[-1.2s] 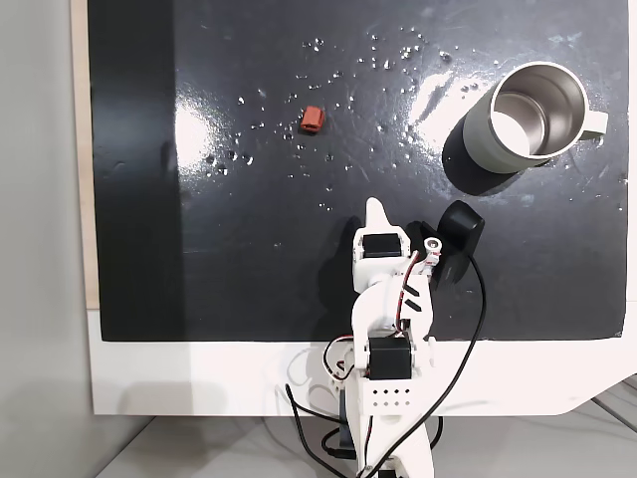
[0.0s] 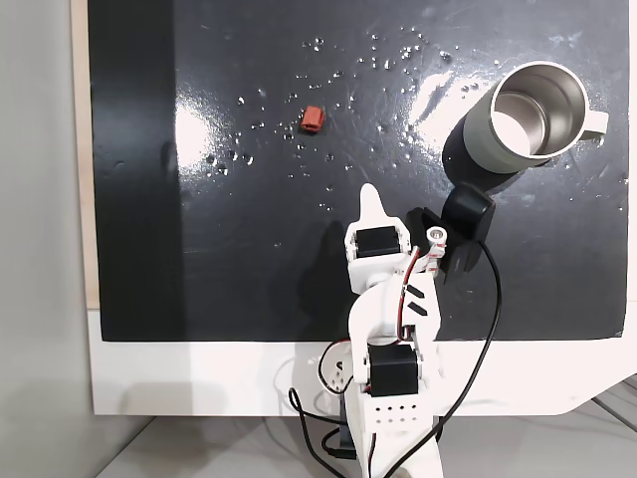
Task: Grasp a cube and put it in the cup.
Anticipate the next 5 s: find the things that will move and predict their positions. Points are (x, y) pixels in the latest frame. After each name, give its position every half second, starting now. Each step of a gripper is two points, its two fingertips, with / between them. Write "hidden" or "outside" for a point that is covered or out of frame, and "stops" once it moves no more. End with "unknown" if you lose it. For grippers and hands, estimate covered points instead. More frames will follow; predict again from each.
gripper: (372, 188)/(372, 188) (362, 140)/(362, 140) (335, 131)/(335, 131) (312, 125)/(312, 125) (318, 118)/(319, 113) (324, 125)/(334, 78) (318, 132)/(325, 87) (315, 135)/(321, 92) (316, 137)/(318, 124) (314, 124)/(316, 111) (331, 84)/(335, 68)

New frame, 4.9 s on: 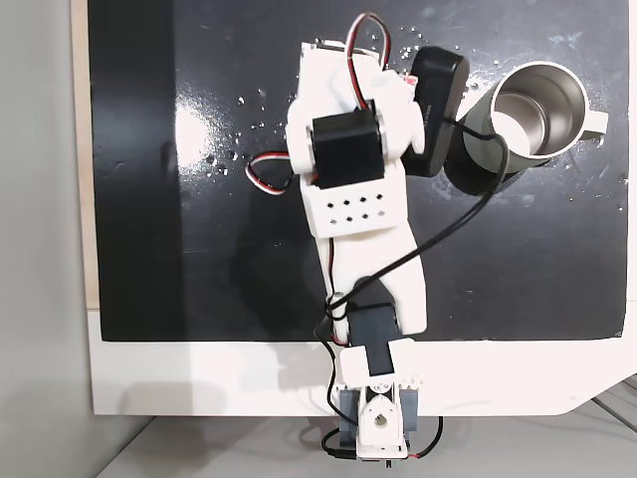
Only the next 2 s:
small red cube: hidden hidden (544, 82) (554, 107) (530, 115)
gripper: (325, 85)/(328, 69) (429, 67)/(437, 51) (562, 97)/(574, 83) (570, 116)/(579, 102) (567, 116)/(604, 60)

